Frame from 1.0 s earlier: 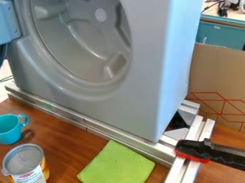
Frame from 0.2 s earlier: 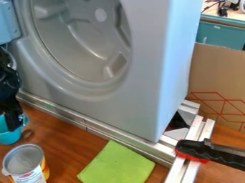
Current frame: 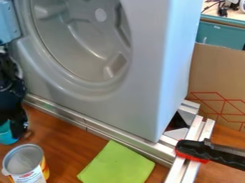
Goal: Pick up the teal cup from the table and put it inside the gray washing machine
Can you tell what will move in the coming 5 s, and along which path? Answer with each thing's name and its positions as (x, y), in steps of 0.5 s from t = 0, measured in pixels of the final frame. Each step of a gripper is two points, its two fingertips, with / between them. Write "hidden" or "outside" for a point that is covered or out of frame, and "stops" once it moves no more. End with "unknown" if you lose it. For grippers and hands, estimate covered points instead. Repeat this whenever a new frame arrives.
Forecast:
teal cup: (9, 129) (9, 129) (9, 129) (4, 124) (11, 105) (39, 70) (67, 60) (79, 58) (84, 59) (88, 61) (91, 62)
black robot gripper: (17, 138)/(0, 125) (16, 140)/(0, 128) (15, 143)/(5, 133) (8, 133)/(2, 128) (13, 111)/(9, 107) (41, 75)/(37, 71) (71, 66)/(67, 62) (85, 63)/(81, 58) (87, 62)/(79, 56) (85, 63)/(73, 54) (84, 63)/(67, 53)

